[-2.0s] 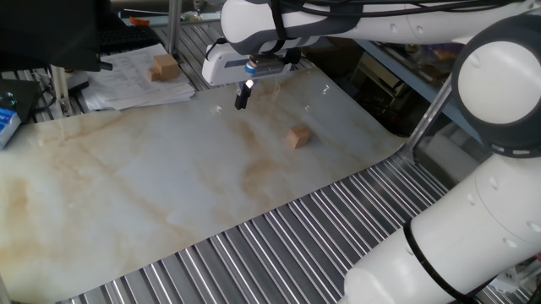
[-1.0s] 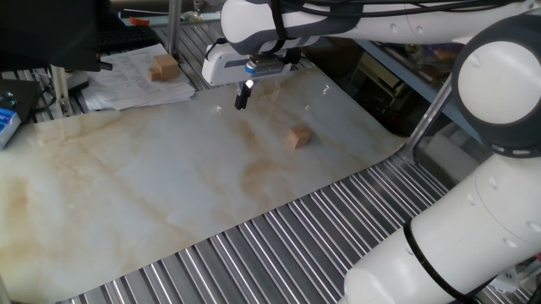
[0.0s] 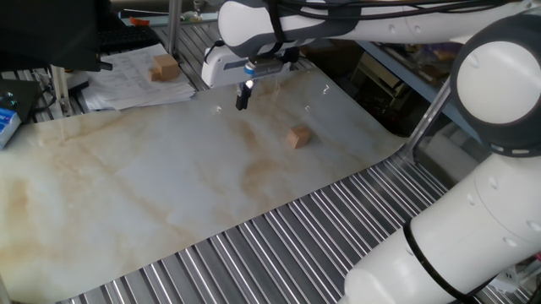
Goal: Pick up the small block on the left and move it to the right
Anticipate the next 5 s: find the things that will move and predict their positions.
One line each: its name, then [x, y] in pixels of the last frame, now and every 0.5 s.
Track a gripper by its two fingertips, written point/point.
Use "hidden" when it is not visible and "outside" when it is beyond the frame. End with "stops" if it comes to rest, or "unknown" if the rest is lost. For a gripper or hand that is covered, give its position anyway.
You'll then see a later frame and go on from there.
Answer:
gripper: [241, 108]/[241, 108] [241, 107]/[241, 107] [243, 107]/[243, 107] [243, 106]/[243, 106] [243, 106]/[243, 106] [243, 106]/[243, 106] [244, 106]/[244, 106] [245, 103]/[245, 103] [247, 101]/[247, 101] stops

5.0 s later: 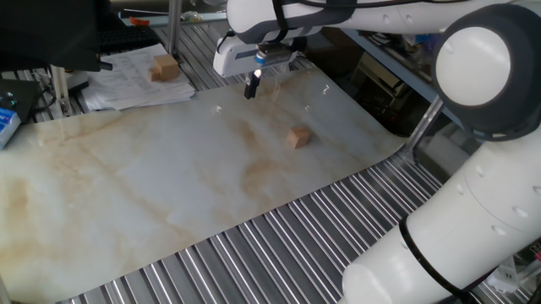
gripper: [249, 97]/[249, 97] [251, 94]/[251, 94] [251, 93]/[251, 93] [257, 88]/[257, 88] [263, 82]/[263, 82] stops

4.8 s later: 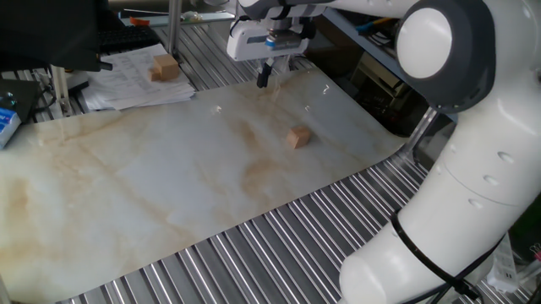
gripper: [262, 86]/[262, 86] [262, 86]/[262, 86] [262, 86]/[262, 86] [267, 92]/[267, 92] [277, 93]/[277, 93] [285, 96]/[285, 96] [292, 98]/[292, 98] [296, 99]/[296, 99] [303, 102]/[303, 102] stops

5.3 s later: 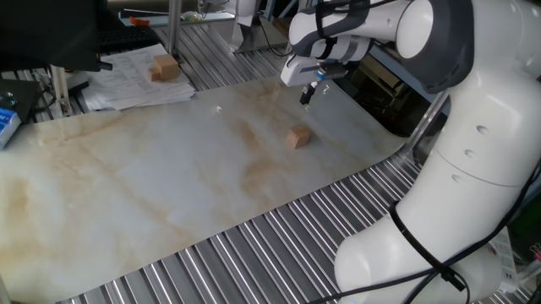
gripper: [304, 103]/[304, 103] [304, 103]/[304, 103] [304, 104]/[304, 104] [304, 103]/[304, 103] [311, 110]/[311, 110] [313, 119]/[313, 119] [311, 124]/[311, 124] [304, 121]/[304, 121] [298, 121]/[298, 121] stops

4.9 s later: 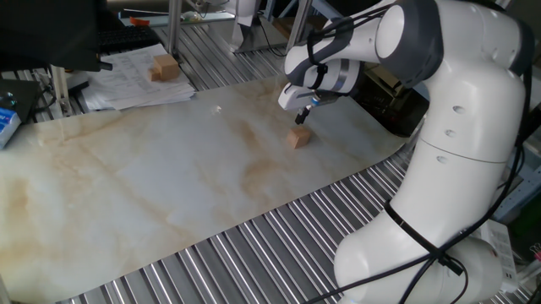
gripper: [298, 123]/[298, 123] [298, 123]/[298, 123] [298, 123]/[298, 123] [298, 123]/[298, 123] [309, 121]/[288, 126] [312, 123]/[292, 128] [310, 124]/[290, 129] [309, 126]/[288, 131] [308, 127]/[288, 132] stops

